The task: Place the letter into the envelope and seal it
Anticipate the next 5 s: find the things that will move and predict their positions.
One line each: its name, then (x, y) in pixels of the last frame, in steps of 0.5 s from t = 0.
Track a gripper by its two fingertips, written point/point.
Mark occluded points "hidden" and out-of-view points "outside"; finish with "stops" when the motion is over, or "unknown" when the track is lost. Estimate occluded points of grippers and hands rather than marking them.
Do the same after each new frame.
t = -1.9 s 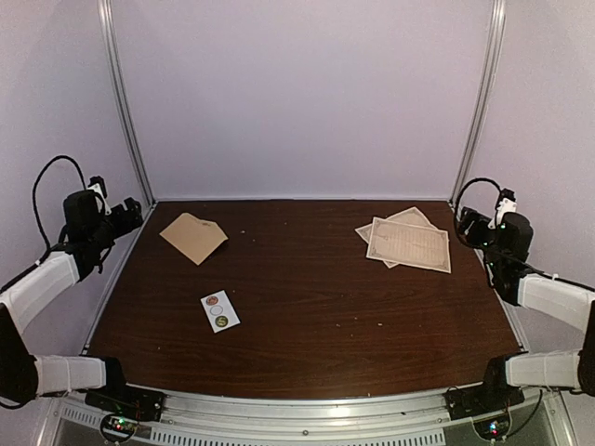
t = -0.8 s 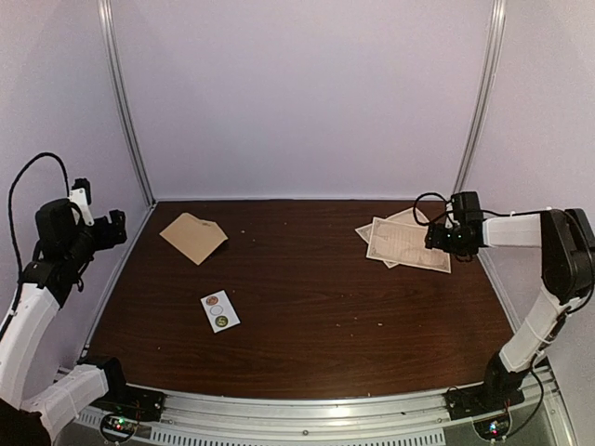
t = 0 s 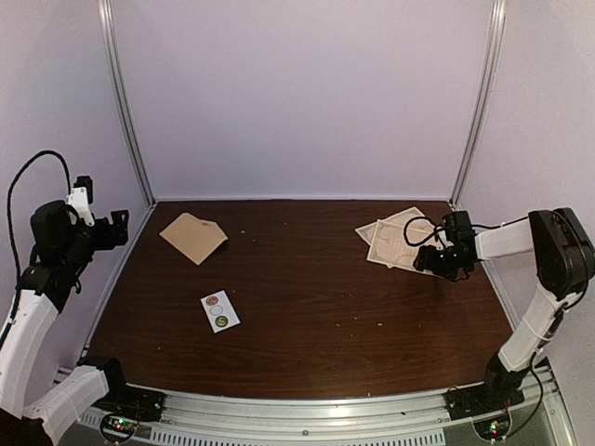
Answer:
cream letter sheet with ornate border: (409, 248) (422, 278) (426, 285) (425, 286) (403, 300) (382, 315) (369, 324) stops
robot's left gripper: (94, 216)/(128, 213) (105, 217)/(137, 216) (129, 232)/(153, 223) (181, 260)/(206, 251) (191, 259)/(217, 250) (202, 259)/(227, 251) (249, 275)/(278, 273) (300, 287)/(321, 286) (315, 299)/(329, 299) (322, 311)/(333, 311) (318, 321)/(328, 321)
robot's right gripper: (414, 265)/(435, 271) (407, 298)/(427, 307) (411, 283)/(434, 294) (412, 275)/(434, 284) (400, 284)/(421, 292) (357, 313)/(378, 322) (375, 279)/(400, 290) (419, 308)/(442, 320) (417, 312)/(436, 325) (415, 313)/(430, 328) (413, 321)/(421, 331)

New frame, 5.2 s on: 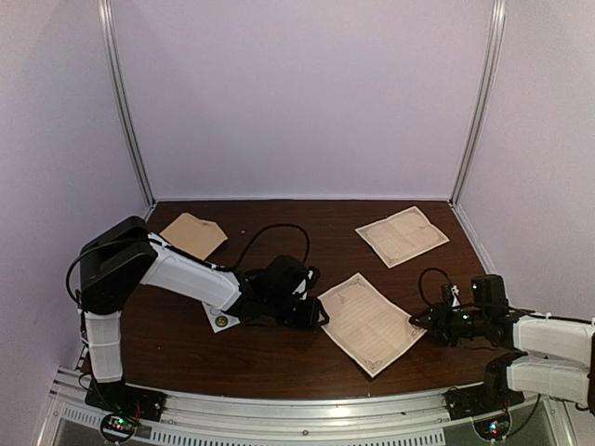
cream letter sheet with ornate border: (366, 322) (366, 322) (372, 286) (362, 249) (337, 227) (334, 217) (333, 217) (329, 217) (318, 212) (310, 207) (315, 205)
robot's left gripper: (318, 321)/(328, 321) (318, 321)/(328, 321) (301, 271)/(324, 270) (272, 233)/(291, 232) (257, 231)/(269, 236) (265, 208)/(277, 217) (277, 208)/(277, 215) (277, 211)/(277, 212) (262, 214)/(262, 214) stops
robot's right gripper: (410, 320)/(416, 329) (408, 326)/(410, 329) (410, 283)/(410, 283) (382, 234)/(382, 234) (377, 218)/(377, 218) (387, 209)/(387, 209) (390, 209)/(390, 209) (384, 211)/(384, 211) (373, 223)/(375, 228) (358, 215)/(362, 217) (358, 208)/(358, 208)

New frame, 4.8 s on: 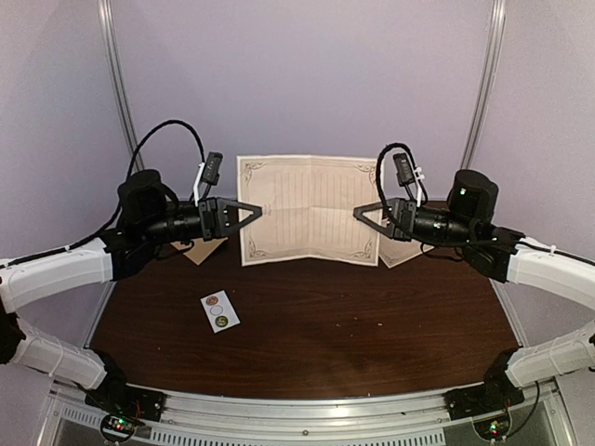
cream letter sheet with ornate border: (310, 208) (324, 200) (344, 207) (329, 200) (314, 202) (310, 201) (320, 205) (343, 213) (348, 213) (346, 209) (345, 208)
robot's left gripper: (260, 211)/(260, 211) (235, 202)/(239, 199) (218, 205)/(230, 196) (276, 233)/(289, 229) (282, 205)/(283, 205) (307, 214)/(307, 214) (297, 211)/(295, 210) (318, 215)/(316, 214) (320, 214)/(319, 214) (316, 214)/(316, 214) (313, 212)/(313, 212)
robot's right gripper: (355, 212)/(355, 212) (365, 203)/(365, 203) (376, 203)/(376, 203) (381, 196)/(381, 196) (362, 205)/(362, 205) (364, 205)/(364, 205) (364, 206)/(364, 206) (364, 211)/(364, 211) (363, 211)/(363, 211) (369, 205)/(366, 207) (389, 197)/(379, 198)

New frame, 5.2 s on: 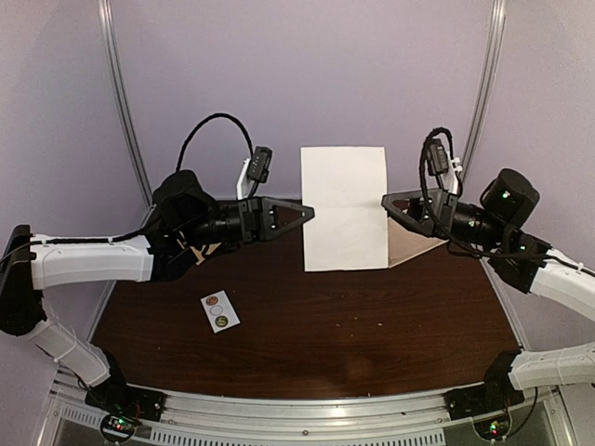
cream letter sheet with ornate border: (345, 208) (346, 209) (340, 217) (328, 236) (324, 261) (322, 278) (324, 272) (330, 261) (326, 266) (316, 240) (312, 219)
robot's left gripper: (313, 212)/(313, 212) (316, 220)/(315, 220) (317, 230)/(317, 230) (297, 250)/(297, 250) (290, 266)/(290, 267) (298, 261)/(298, 261) (300, 257)/(300, 259) (277, 221)/(277, 235) (306, 248)/(307, 253) (294, 232)/(294, 232) (280, 200)/(280, 200)
robot's right gripper: (383, 200)/(376, 200) (372, 202)/(372, 202) (376, 200)/(373, 201) (393, 173)/(397, 176) (353, 190)/(372, 192) (324, 254)/(333, 246) (325, 259)/(325, 259) (333, 249)/(333, 249) (330, 252)/(330, 252) (347, 234)/(355, 229) (346, 224)/(349, 227)

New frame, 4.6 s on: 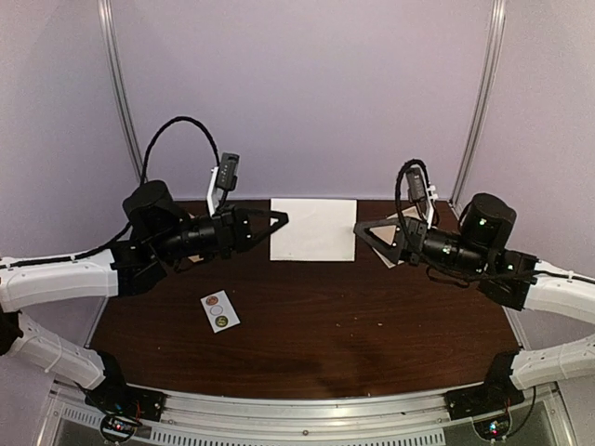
cream letter sheet with ornate border: (313, 230) (312, 216) (322, 211) (311, 259) (301, 259) (292, 240) (292, 226) (312, 229) (332, 232) (340, 234) (344, 235)
robot's left gripper: (287, 217)/(287, 217) (280, 201)/(280, 201) (278, 211)/(282, 213) (283, 226)/(296, 237) (298, 261)/(298, 261) (284, 232)/(285, 232) (279, 217)/(279, 217) (272, 219)/(280, 220) (227, 216)/(261, 221) (212, 230)/(240, 247) (212, 233)/(232, 251)
robot's right gripper: (355, 229)/(361, 228) (343, 219)/(345, 222) (340, 218)/(340, 218) (326, 258)/(326, 258) (316, 269)/(318, 266) (323, 242)/(338, 240) (300, 228)/(307, 230) (297, 209)/(297, 209) (338, 211)/(338, 211) (345, 223)/(345, 223) (352, 221)/(352, 221)

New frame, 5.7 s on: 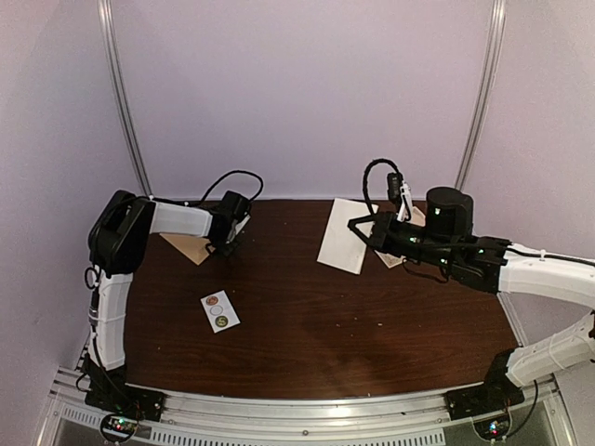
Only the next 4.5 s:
cream letter sheet with ornate border: (348, 236) (354, 236) (360, 236) (366, 236) (396, 232) (400, 235) (399, 240) (398, 244) (401, 252) (404, 258)
brown paper envelope: (193, 237) (206, 230) (219, 224) (231, 218) (287, 271) (292, 333) (294, 345) (312, 323) (313, 328) (314, 333)
robot's left gripper: (214, 232)/(227, 245) (215, 233)/(222, 240) (214, 234)/(214, 235) (227, 195)/(227, 195) (278, 240)/(278, 240) (283, 281)/(283, 282) (283, 300)/(283, 300) (301, 275)/(304, 281) (275, 250)/(292, 255) (262, 308)/(279, 302)
robot's right gripper: (350, 223)/(350, 223) (350, 222)/(350, 222) (353, 222)/(353, 222) (367, 223)/(367, 223) (399, 217)/(399, 217) (403, 222)/(403, 222) (402, 225)/(402, 225) (400, 230)/(400, 230) (406, 235)/(406, 235) (407, 246)/(407, 246)

